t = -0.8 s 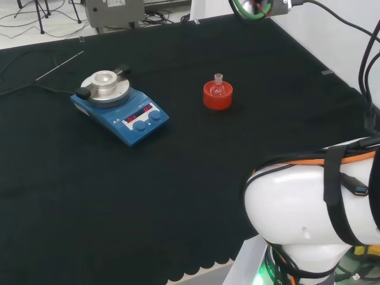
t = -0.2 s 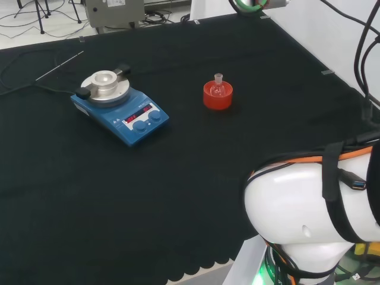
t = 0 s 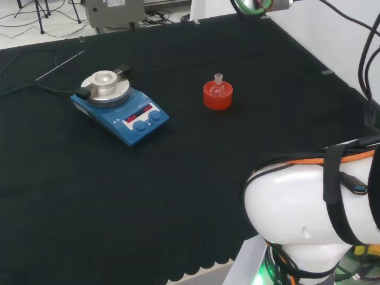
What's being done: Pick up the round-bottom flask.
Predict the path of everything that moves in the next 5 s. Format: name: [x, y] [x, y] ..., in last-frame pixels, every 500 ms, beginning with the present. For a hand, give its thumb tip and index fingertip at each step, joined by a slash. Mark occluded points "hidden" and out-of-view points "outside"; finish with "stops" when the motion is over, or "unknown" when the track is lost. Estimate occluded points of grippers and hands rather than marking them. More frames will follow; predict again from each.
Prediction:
white robot hand: outside [200, 2]/[214, 0] [198, 16]/[212, 0] [202, 34]/[213, 11] [205, 51]/[215, 29] [205, 55]/[215, 34] [207, 61]/[218, 41] [211, 68]/[223, 50] [214, 74]/[226, 57] [217, 77]/[228, 61] [218, 80]/[228, 64]

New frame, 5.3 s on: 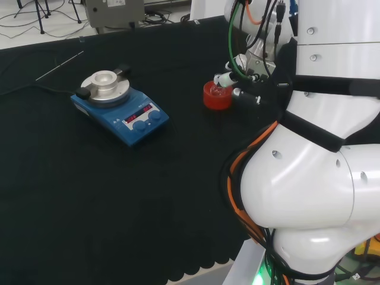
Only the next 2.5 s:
white robot hand: [217, 81]/[227, 66] [214, 85]/[223, 70] [213, 87]/[219, 74] [213, 86]/[217, 77] [213, 87]/[216, 78] [212, 83]/[216, 73]

